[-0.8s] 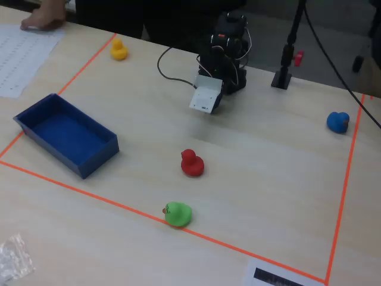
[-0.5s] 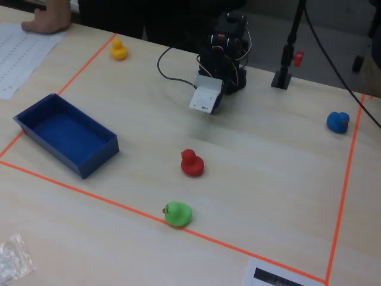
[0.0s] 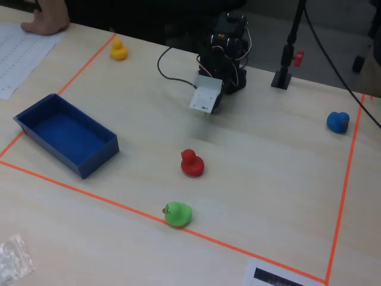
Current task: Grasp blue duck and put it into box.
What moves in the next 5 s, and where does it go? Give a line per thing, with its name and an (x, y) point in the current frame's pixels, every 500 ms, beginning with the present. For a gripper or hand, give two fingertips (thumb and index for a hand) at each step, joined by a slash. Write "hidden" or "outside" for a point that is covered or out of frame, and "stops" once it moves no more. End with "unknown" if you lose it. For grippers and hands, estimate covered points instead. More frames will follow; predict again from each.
gripper: (207, 113)/(207, 113) (207, 113)/(207, 113) (206, 113)/(206, 113) (205, 110)/(205, 110) (248, 92)/(264, 93) (286, 101)/(303, 101) (311, 99)/(328, 100) (323, 105)/(341, 105) (332, 113)/(350, 113) (331, 121)/(349, 121) (328, 125)/(341, 125)

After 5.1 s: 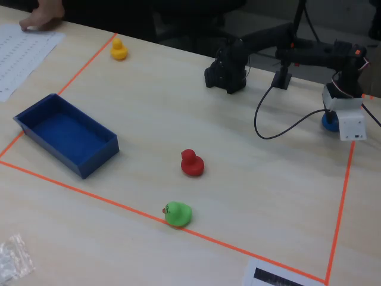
blue rubber duck: (333, 122) (330, 116) (225, 124) (67, 91) (71, 122) (72, 143) (71, 148) stops
human hand: (23, 29)/(33, 13) (23, 29)/(33, 13) (23, 29)/(33, 13) (23, 30)/(30, 17) (49, 20)/(36, 12) (60, 14)/(43, 10) (65, 11)/(49, 10) (73, 8)/(57, 8) (80, 3)/(66, 5) (75, 2)/(65, 3) (69, 10)/(56, 5)
gripper: (329, 124)/(337, 125) (328, 119)/(333, 120) (219, 127)/(224, 128) (63, 88)/(64, 90) (64, 123)/(65, 125) (71, 132)/(75, 142) (85, 85)/(85, 85) (189, 100)/(189, 100) (205, 113)/(205, 113) stops

